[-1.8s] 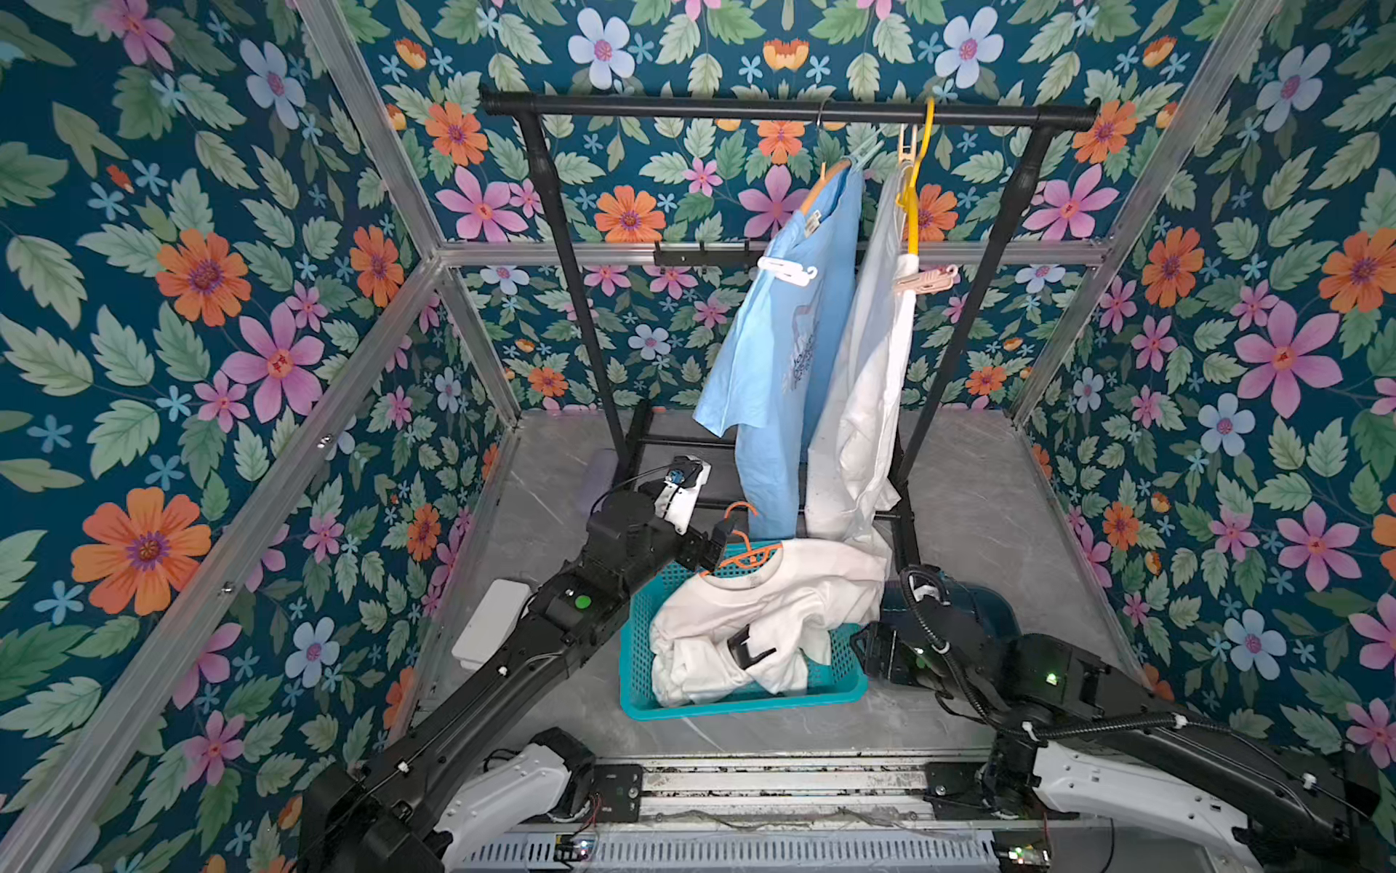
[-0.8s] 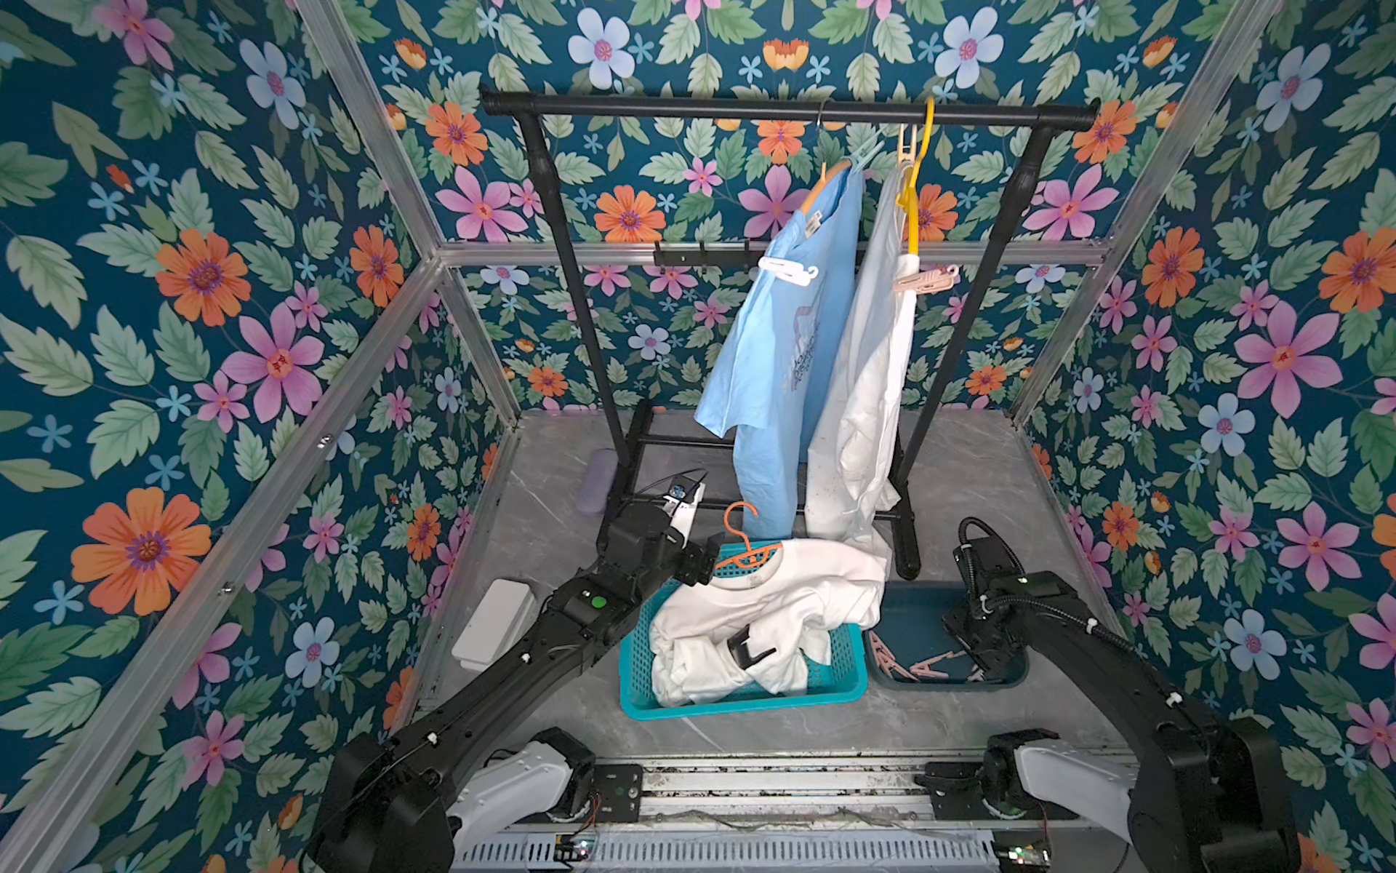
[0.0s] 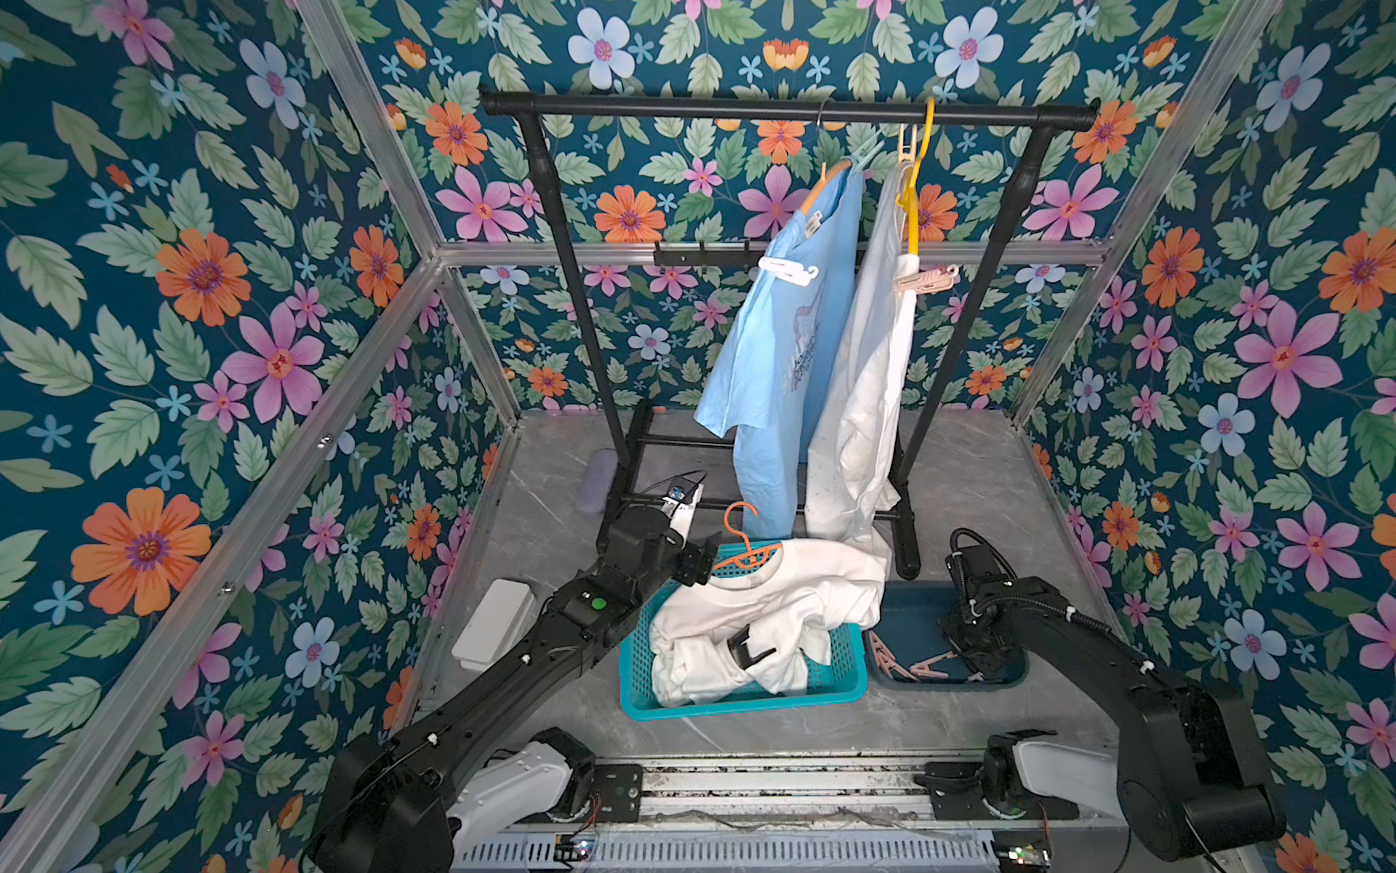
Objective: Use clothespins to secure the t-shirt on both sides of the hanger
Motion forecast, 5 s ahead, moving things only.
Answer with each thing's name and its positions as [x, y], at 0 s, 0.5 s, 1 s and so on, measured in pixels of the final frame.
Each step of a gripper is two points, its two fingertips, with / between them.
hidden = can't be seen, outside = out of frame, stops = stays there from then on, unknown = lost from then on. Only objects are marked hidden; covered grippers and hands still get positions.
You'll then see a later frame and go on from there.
pink clothespin: [940, 659] [955, 628] [916, 564] [855, 526] [838, 500] [838, 490] [839, 490] [838, 492] [832, 493] [813, 490] [798, 489]
left gripper: [722, 543]/[705, 583] [720, 536]/[703, 577] [737, 523]/[716, 572] [773, 503]/[740, 543] [812, 508]/[801, 523] [830, 505]/[828, 513] [834, 504]/[832, 512] [835, 507]/[833, 514] [830, 509]/[827, 516] [811, 512]/[806, 520] [798, 514]/[792, 523]
right gripper: [947, 639]/[964, 661] [945, 609]/[956, 627] [907, 571]/[912, 584] [857, 531]/[856, 542] [849, 499]/[844, 510] [848, 489]/[841, 500] [850, 489]/[840, 501] [853, 490]/[841, 503] [868, 488]/[847, 508] [916, 474]/[866, 523] [903, 475]/[865, 525]

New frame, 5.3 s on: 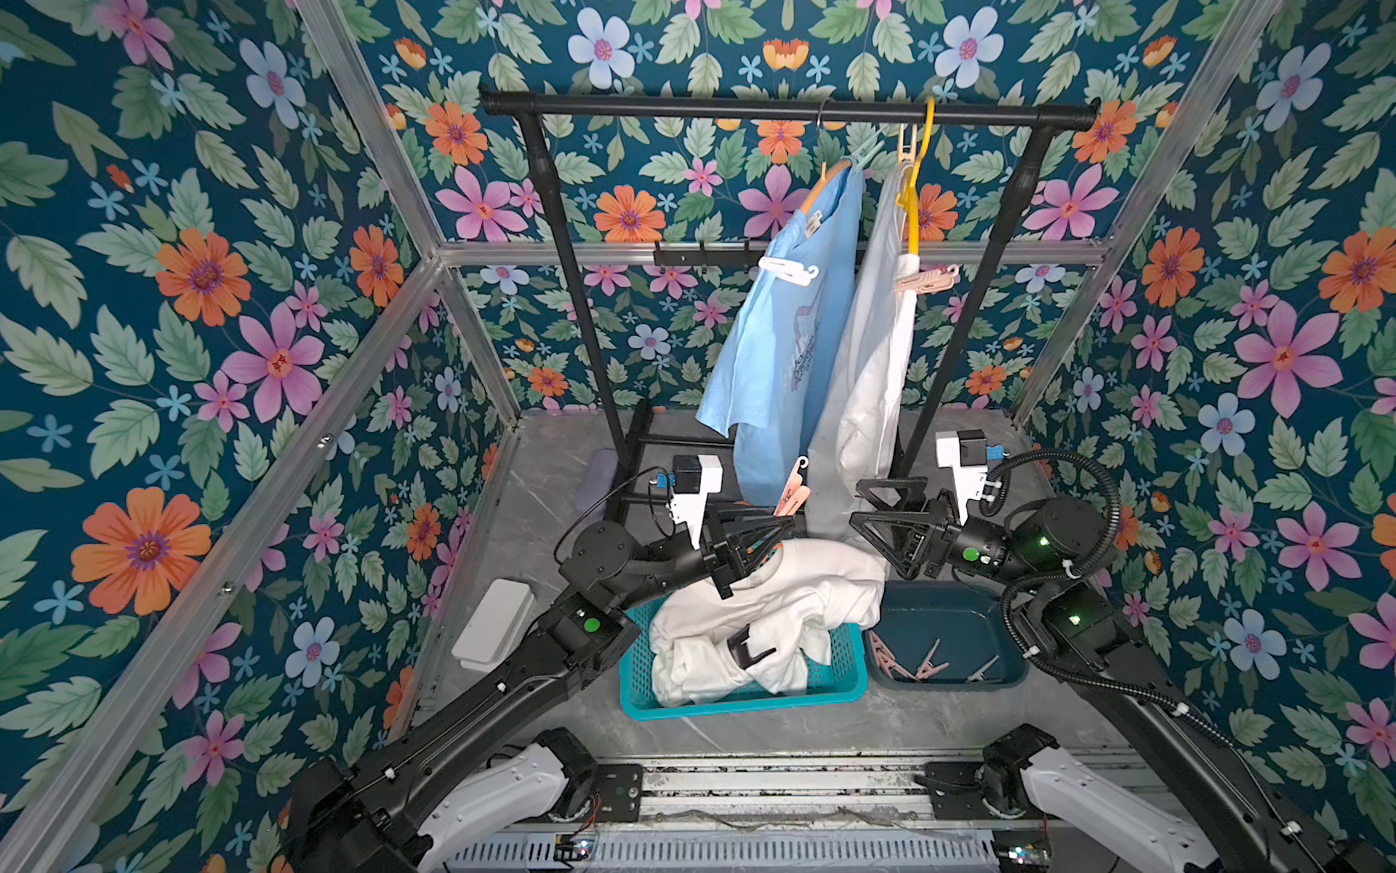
pink clothespin: [792, 489] [815, 485] [829, 487] [833, 489] [833, 498] [853, 513] [881, 545] [883, 563] [882, 563] [885, 558] [875, 538]
left gripper: [796, 515]/[790, 524] [815, 517]/[810, 523] [829, 522]/[825, 528] [833, 522]/[831, 528] [824, 506]/[838, 535] [761, 493]/[803, 550] [745, 535]/[756, 573] [718, 554]/[702, 589] [715, 565]/[704, 591] [714, 564]/[703, 588] [703, 550]/[693, 585]
right gripper: [857, 485]/[851, 519] [834, 468]/[842, 511] [818, 459]/[824, 501] [818, 465]/[820, 493] [820, 474]/[820, 485] [842, 485]/[840, 495] [868, 519]/[864, 530] [868, 539]/[864, 548] [868, 539]/[864, 548] [872, 533]/[868, 543] [862, 512]/[857, 524]

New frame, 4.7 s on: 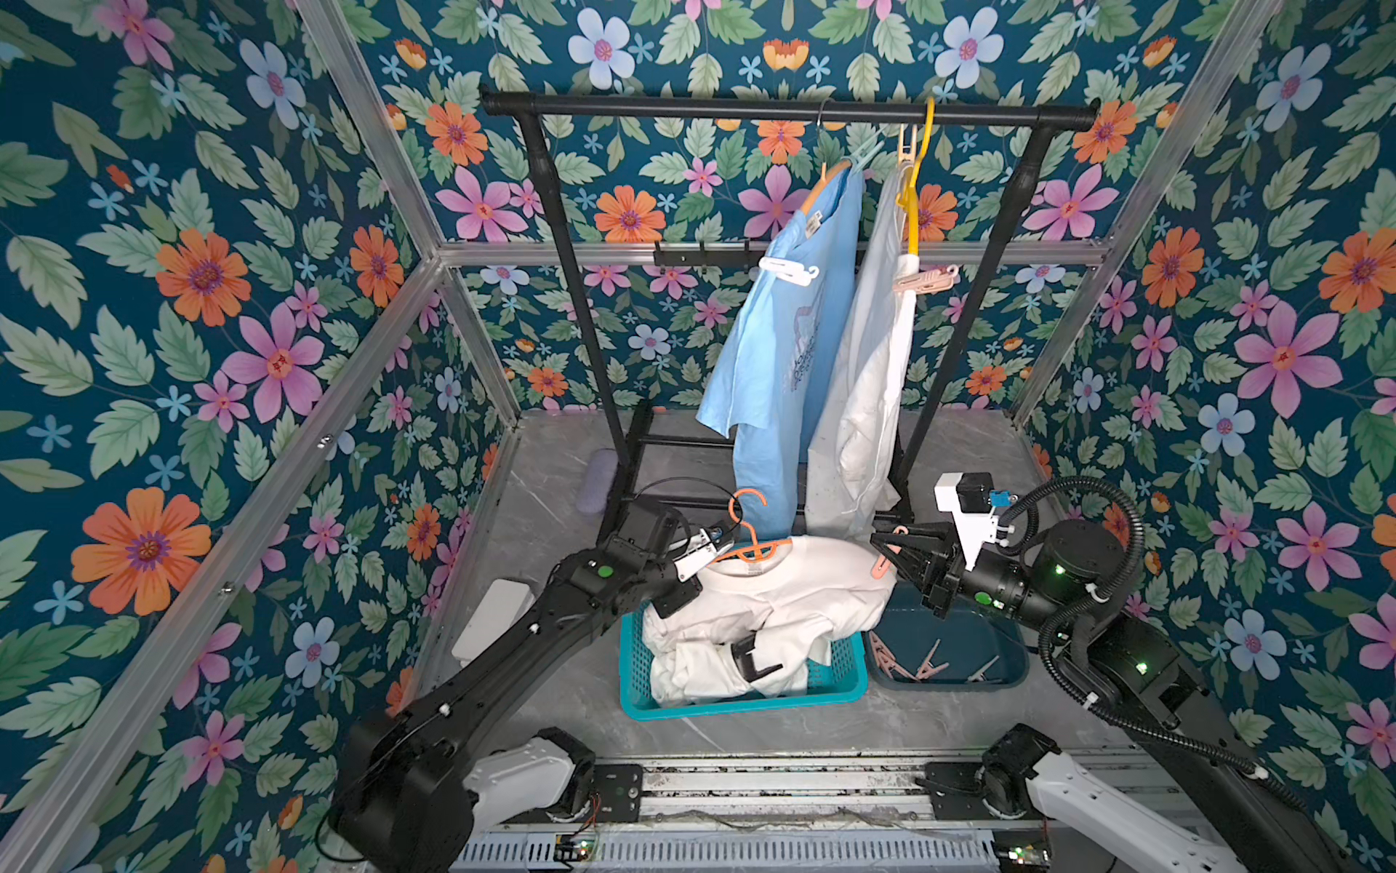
pink clothespin: [888, 554] [867, 527] [851, 516] [846, 526] [848, 523] [825, 505] [807, 494] [810, 495] [813, 497] [819, 496] [834, 500]
pink clothespin: [931, 661] [931, 661] [931, 661] [931, 661] hidden [931, 661] [931, 661] [931, 661] [931, 661] [930, 658] [937, 617]
orange hanger: [757, 541] [756, 533] [757, 525] [762, 522] [765, 523] [751, 516] [742, 511] [745, 512] [748, 513] [752, 511] [766, 514]
white t-shirt with black print: [763, 615] [777, 614] [787, 611] [790, 609] [794, 610] [784, 607] stops
left gripper: [713, 561]/[702, 585] [696, 543]/[687, 585] [686, 528]/[679, 581] [690, 524]/[682, 575] [693, 526]/[684, 577] [689, 538]/[680, 577] [690, 546]/[681, 575] [694, 547]/[686, 574] [695, 548]/[689, 574] [701, 546]/[694, 572] [714, 539]/[708, 565]
right gripper: [875, 528]/[870, 539] [853, 501]/[848, 513] [835, 490]/[831, 503] [831, 499]/[828, 512] [844, 485]/[828, 522] [902, 496]/[895, 544] [931, 577]/[945, 617] [919, 635]/[939, 666] [918, 640]/[934, 664] [922, 643]/[932, 660] [937, 596]/[938, 610]

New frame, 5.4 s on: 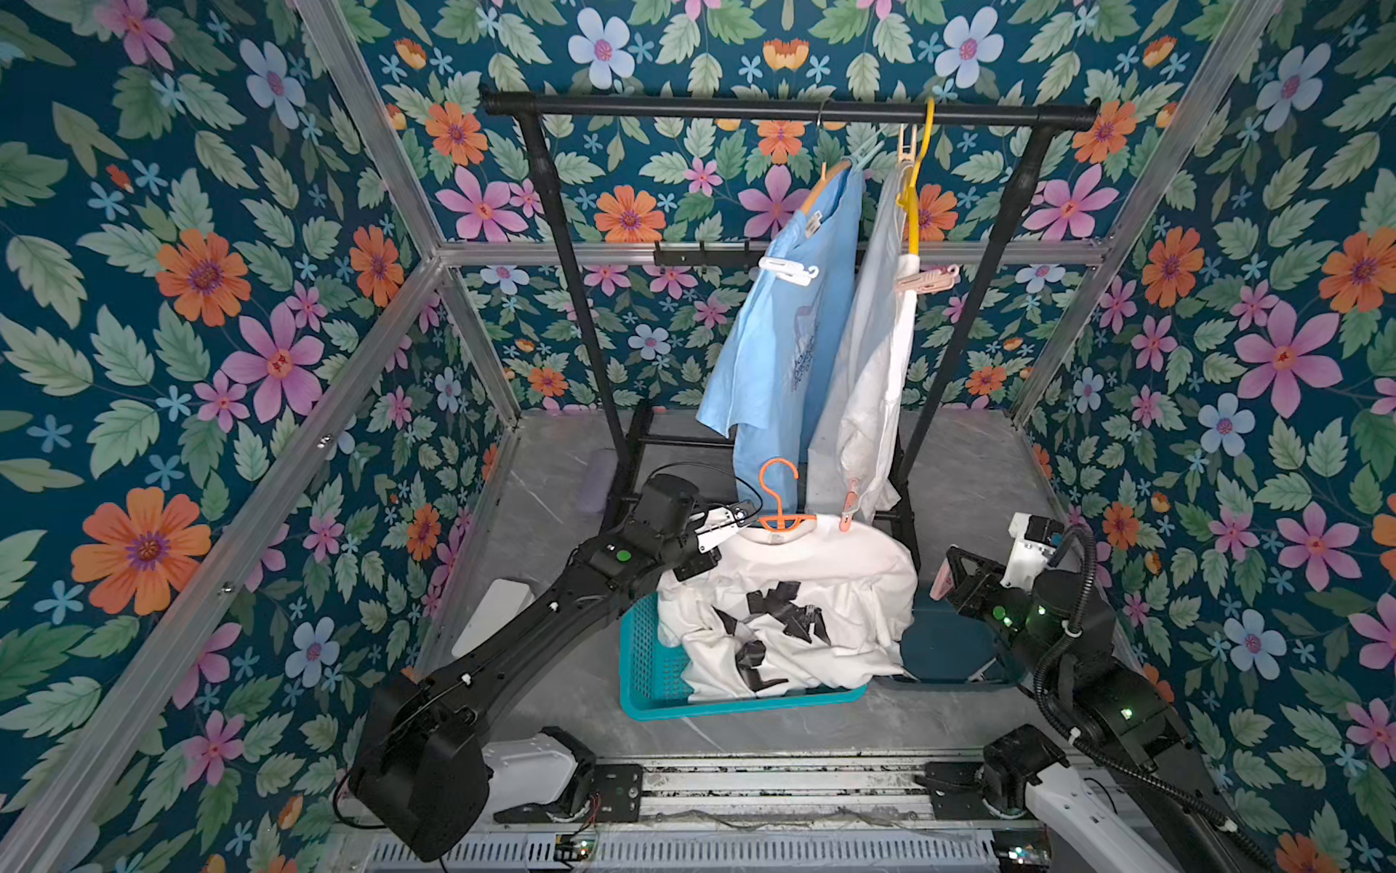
pink clothespin: [945, 576] [908, 558] [871, 539] [841, 526] [825, 527] [818, 533] [820, 533] [808, 533] [819, 545] [829, 549] [838, 550]
left gripper: [726, 533]/[720, 559] [745, 524]/[749, 564] [763, 516]/[779, 569] [794, 512]/[812, 572] [824, 520]/[838, 567] [828, 532]/[842, 561] [830, 542]/[844, 561] [819, 545]/[828, 559] [828, 561]/[835, 574] [833, 556]/[841, 589] [836, 544]/[845, 602]
right gripper: [951, 548]/[945, 561] [915, 528]/[908, 540] [879, 509]/[872, 519] [849, 497]/[842, 505] [828, 501]/[823, 509] [820, 510]/[815, 523] [824, 512]/[819, 536] [858, 501]/[850, 567] [840, 512]/[836, 591] [833, 521]/[830, 586] [833, 528]/[830, 574]

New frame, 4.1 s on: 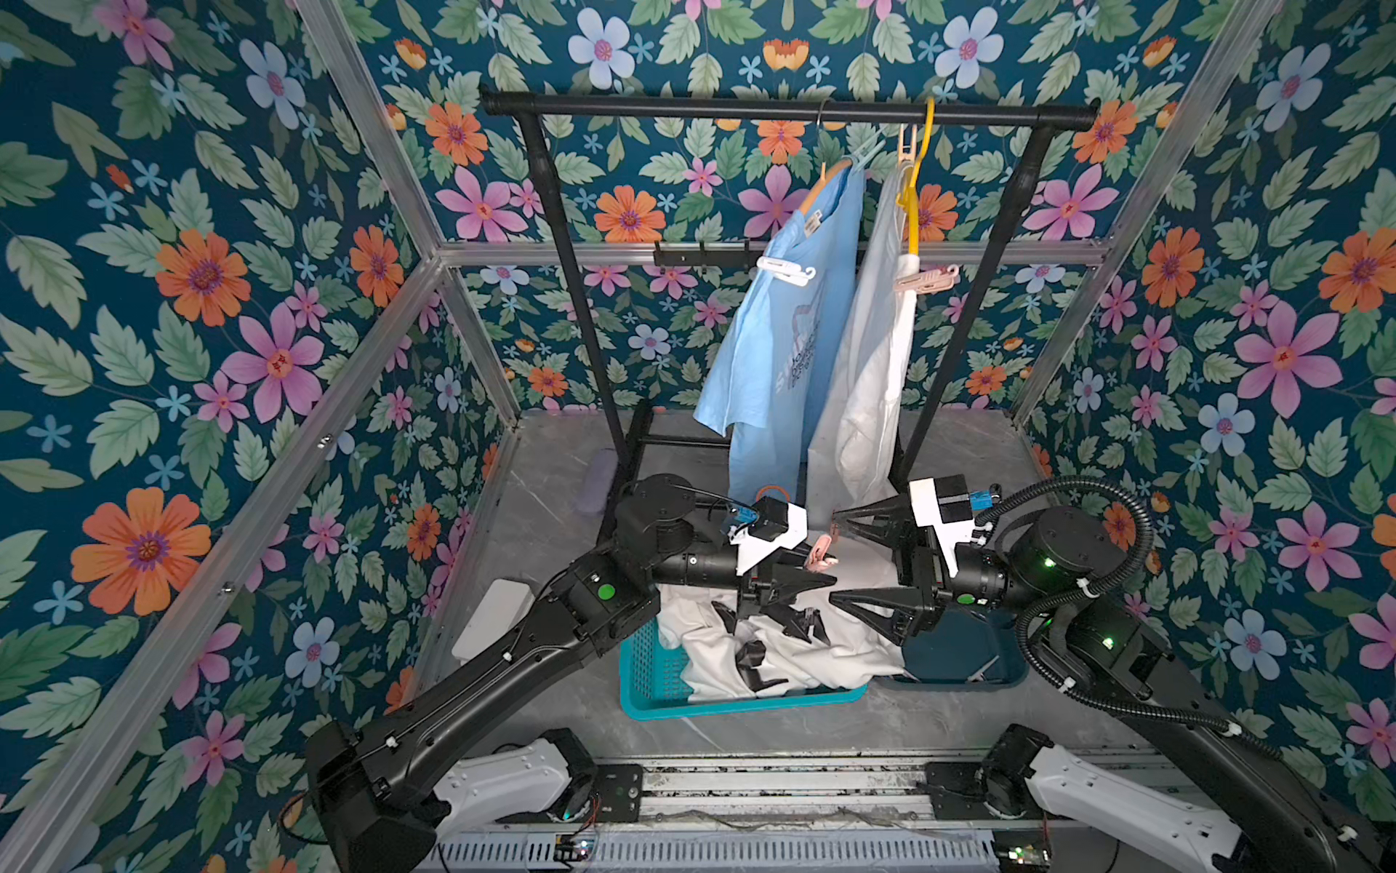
pink clothespin: [835, 524] [835, 524] [835, 524] [835, 524] [835, 524] [835, 524] [836, 522] [837, 518] [841, 523] [860, 565] [879, 606]
pink clothespin: [822, 548] [831, 549] [840, 551] [848, 552] [870, 551] [869, 559] [857, 565] [850, 565] [844, 565] stops
orange hanger: [774, 533] [774, 533] [774, 533] [774, 533] [774, 533] [774, 533] [775, 530] [776, 527] [779, 529] [792, 557] [806, 584]
white t-shirt with black print: [781, 615] [781, 615] [781, 615] [781, 615] [781, 615] [781, 615] [780, 615] [778, 614] [778, 616] [787, 628] [795, 641]
left gripper: [831, 565]/[838, 578] [834, 554]/[842, 591] [837, 542]/[846, 605] [840, 530]/[851, 618] [753, 533]/[732, 582] [698, 558]/[673, 583] [688, 579]/[669, 597] [692, 587]/[674, 602] [696, 594]/[679, 608] [699, 598]/[681, 613] [701, 602]/[683, 619]
right gripper: [833, 515]/[831, 596] [833, 522]/[830, 583] [833, 530]/[830, 571] [833, 537]/[829, 559] [855, 535]/[851, 554] [853, 541]/[849, 560] [842, 546]/[838, 566] [836, 546]/[832, 567] [831, 545]/[826, 567] stops

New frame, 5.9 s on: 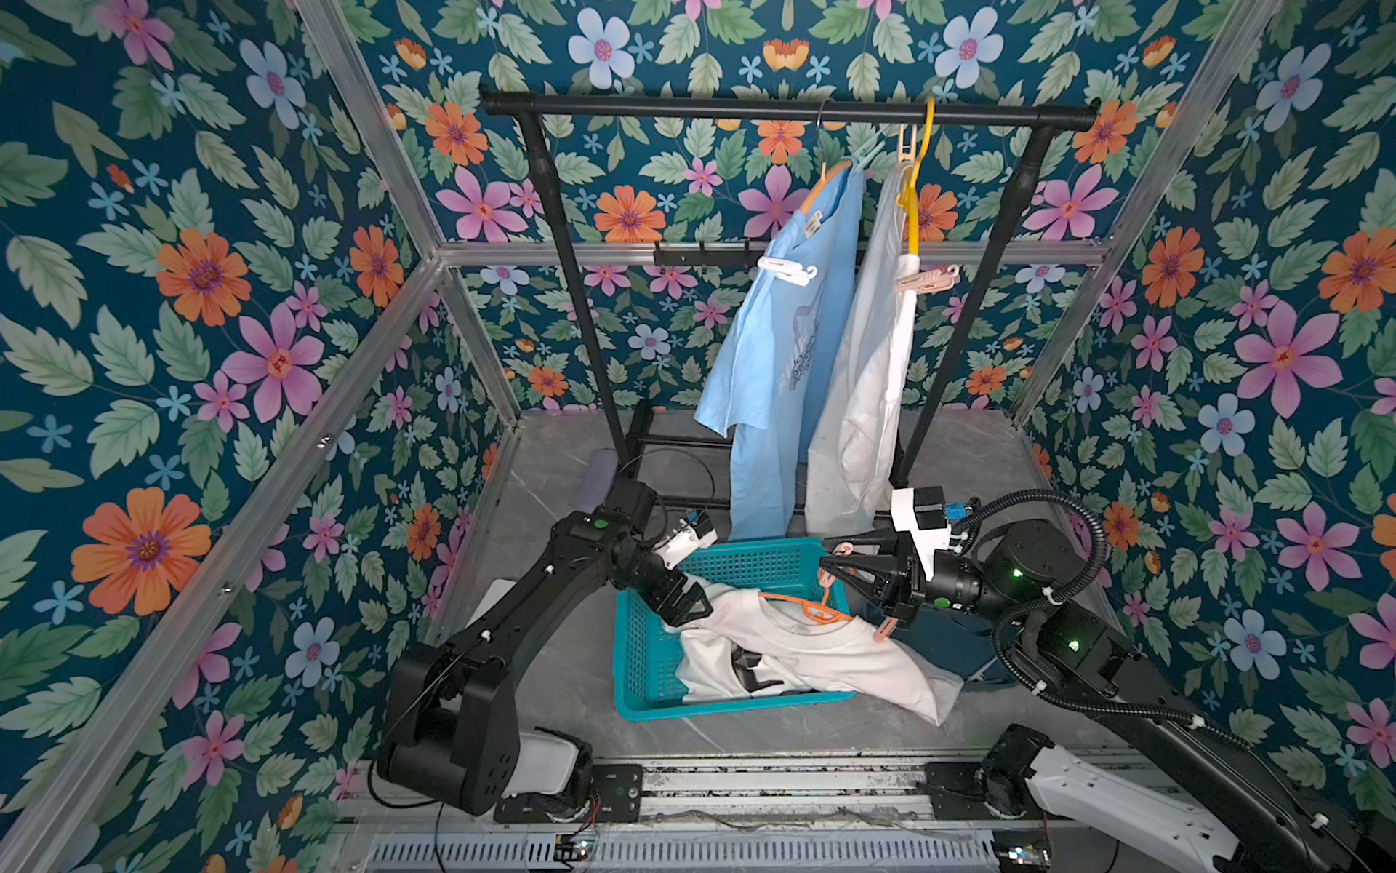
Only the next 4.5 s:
orange hanger: [811, 602] [813, 604] [815, 606] [816, 597] [816, 585] [816, 586] [816, 587] [814, 587] [812, 587] [805, 570]
left gripper: [713, 605]/[694, 622] [721, 609]/[702, 623] [729, 612]/[710, 624] [731, 602]/[710, 617] [731, 587]/[709, 609] [738, 602]/[716, 621] [746, 617]/[724, 632] [746, 614]/[726, 629] [750, 607]/[730, 624] [746, 600]/[726, 622]

